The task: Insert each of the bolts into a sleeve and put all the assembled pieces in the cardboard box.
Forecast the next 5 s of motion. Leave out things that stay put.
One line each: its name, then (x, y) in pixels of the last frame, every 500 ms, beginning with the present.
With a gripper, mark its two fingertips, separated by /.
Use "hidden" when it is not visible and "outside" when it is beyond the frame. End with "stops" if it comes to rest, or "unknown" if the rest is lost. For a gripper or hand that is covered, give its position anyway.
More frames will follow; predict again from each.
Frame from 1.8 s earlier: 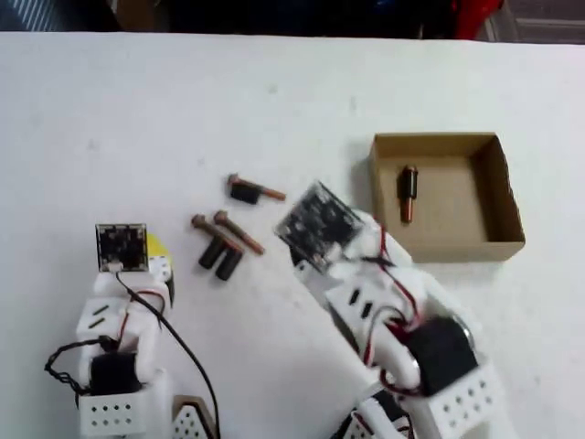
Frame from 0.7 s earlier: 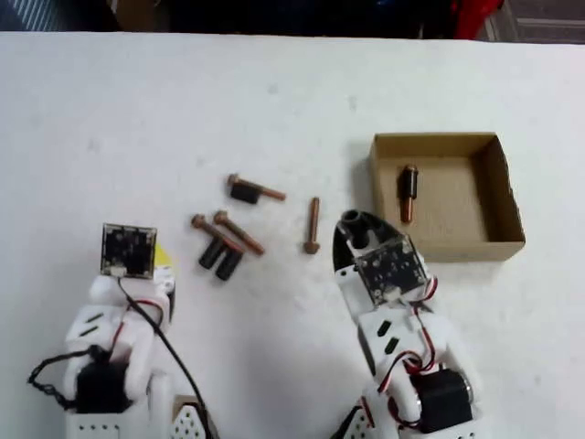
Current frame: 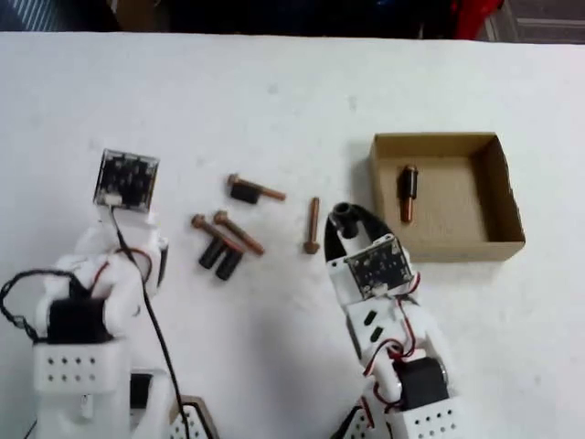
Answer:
black sleeve: (345, 220) (356, 212) (347, 214) (347, 214) (347, 214) (347, 214) (347, 215) (347, 215) (347, 216) (334, 222) (317, 229)
copper bolt: (218, 234) (218, 234) (218, 234) (218, 234) (218, 234) (218, 235) (215, 231) (211, 226) (207, 221) (199, 205) (188, 186)
black sleeve: (212, 252) (212, 252) (212, 252) (212, 252) (212, 252) (212, 252) (207, 254) (201, 257) (195, 259) stops
black sleeve: (229, 263) (229, 263) (229, 263) (229, 263) (228, 264) (228, 264) (223, 270) (216, 276) (210, 283) stops
left gripper: (137, 217)/(146, 218) (175, 210)/(191, 213) (187, 212)/(207, 209) (194, 227)/(215, 216) (196, 232)/(217, 217) (197, 233)/(217, 217) (197, 227)/(216, 214) (197, 219)/(214, 211) (197, 212)/(212, 208) (190, 191)/(206, 189) (182, 164)/(198, 164)
right gripper: (331, 215)/(353, 206) (343, 207)/(365, 198) (333, 209)/(356, 200) (333, 209)/(356, 200) (333, 209)/(356, 200) (333, 209)/(356, 200) (333, 210)/(355, 201) (333, 210)/(355, 201) (333, 210)/(355, 201) (320, 216)/(342, 206) (303, 225)/(324, 213)

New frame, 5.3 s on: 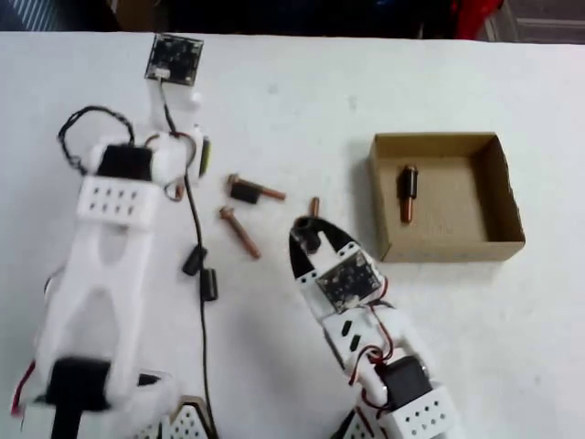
black sleeve: (307, 234) (302, 219) (301, 210) (301, 212) hidden (294, 216) (292, 216) (288, 216) (284, 216) (286, 217) (289, 219)
copper bolt: (181, 174) (219, 143) (239, 131) (289, 157) (293, 166) (293, 171) (289, 178) (286, 189) (283, 199) (284, 205) (287, 209)
left gripper: (176, 148)/(193, 149) (212, 133)/(229, 136) (230, 121)/(252, 126) (280, 146)/(303, 155) (285, 154)/(308, 162) (284, 158)/(307, 167) (280, 166)/(303, 174) (277, 176)/(300, 185) (274, 187)/(297, 195) (268, 185)/(294, 195) (262, 179)/(292, 192)
right gripper: (292, 230)/(314, 218) (286, 215)/(310, 205) (287, 205)/(309, 195) (287, 207)/(309, 196) (284, 211)/(306, 200) (282, 213)/(305, 201) (280, 213)/(303, 201) (277, 214)/(299, 202) stops

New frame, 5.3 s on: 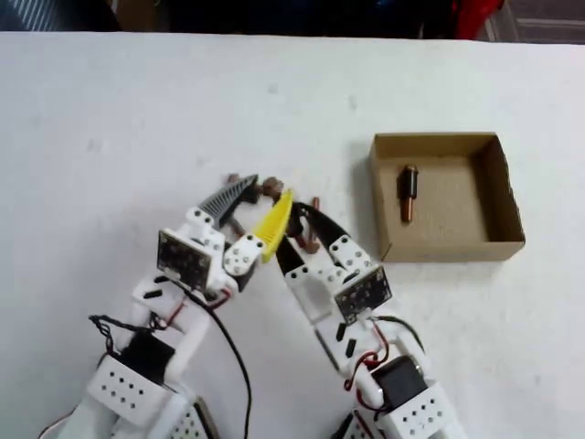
black sleeve: (291, 219) (292, 219) (292, 218) (292, 218) (296, 217) (325, 215) (362, 221) hidden hidden hidden hidden
copper bolt: (288, 212) (291, 215) (294, 218) (294, 219) (299, 219) (327, 216) (370, 217) (395, 199) hidden hidden hidden
left gripper: (258, 176)/(291, 190) (250, 173)/(297, 195) (241, 167)/(301, 196) (228, 152)/(292, 179) (184, 136)/(244, 154) (110, 151)/(121, 152) (120, 204)/(132, 203) (125, 222)/(135, 222) (135, 235)/(144, 235) (139, 239)/(149, 239) (140, 237)/(150, 237)
right gripper: (277, 215)/(300, 204) (278, 213)/(301, 202) (280, 212)/(303, 200) (280, 213)/(303, 199) (284, 212)/(307, 199) (313, 207)/(334, 197) (356, 208)/(377, 200) (390, 187)/(411, 183) (431, 176)/(449, 174) (437, 175)/(454, 174) (429, 177)/(452, 174)

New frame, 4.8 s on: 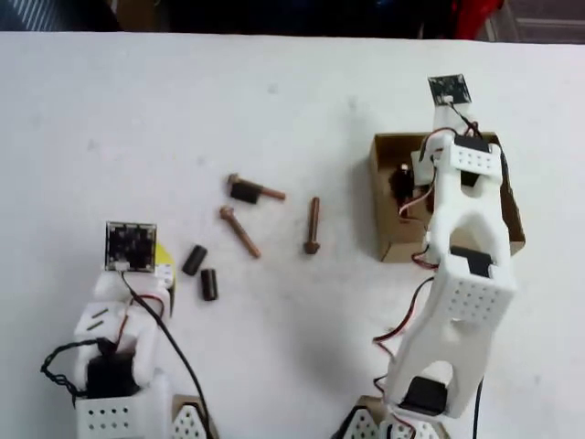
assembled bolt with black sleeve: (404, 192) (397, 193) (388, 195) (388, 195) hidden hidden (388, 195) stops
left gripper: (140, 237)/(150, 237) (140, 237)/(150, 237) (140, 237)/(150, 237) (129, 239)/(138, 239) (123, 247)/(133, 247) (107, 254)/(117, 253) (90, 262)/(101, 260) (71, 269)/(81, 265) (59, 272)/(69, 268) stops
right gripper: (430, 177)/(447, 176) (427, 176)/(460, 172) (427, 143)/(460, 138) (392, 138)/(426, 128) (331, 166)/(360, 148) (297, 199)/(324, 184) (263, 233)/(289, 221) (237, 255)/(264, 247) (213, 276)/(240, 267) (203, 286)/(227, 278) (203, 286)/(223, 280)

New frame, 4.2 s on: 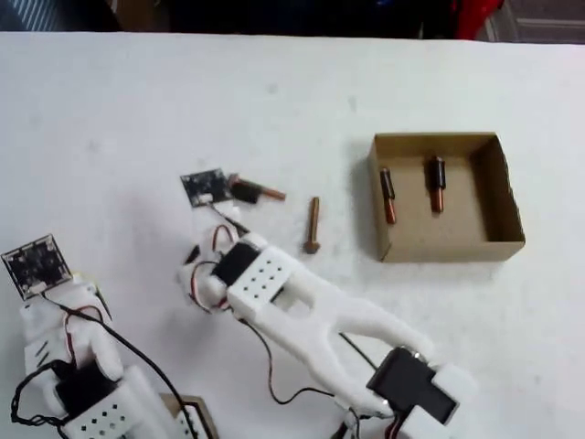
left gripper: (57, 273)/(67, 269) (57, 273)/(67, 269) (57, 273)/(67, 269) (58, 272)/(68, 268) (67, 268)/(77, 264) (77, 263)/(87, 260) (99, 255)/(109, 253) (116, 249)/(126, 248) stops
right gripper: (203, 286)/(229, 276) (203, 286)/(226, 279) (203, 286)/(222, 281) (210, 282)/(225, 279) (244, 266)/(259, 259) (274, 254)/(290, 243) (293, 257)/(308, 246) (310, 258)/(325, 246) (321, 248)/(335, 236) (332, 237)/(346, 226) (339, 231)/(352, 220)

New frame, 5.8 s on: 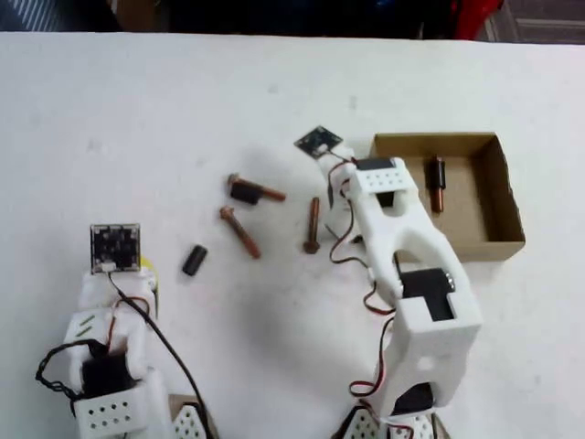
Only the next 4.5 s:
black sleeve: hidden hidden hidden hidden hidden hidden hidden (323, 229) (317, 234) (314, 219)
left gripper: (122, 252)/(133, 252) (122, 252)/(133, 252) (131, 252)/(141, 252) (145, 252)/(155, 253) (159, 252)/(169, 254) (162, 251)/(172, 253) (165, 244)/(175, 246) (174, 237)/(187, 241) (203, 219)/(226, 222) (222, 214)/(255, 209)
right gripper: (337, 231)/(352, 219) (339, 216)/(353, 204) (339, 217)/(353, 206) (336, 228)/(352, 218) (334, 240)/(350, 230) (328, 247)/(344, 237) (320, 239)/(338, 229) (310, 227)/(331, 216) (304, 231)/(325, 221) (301, 215)/(323, 205)

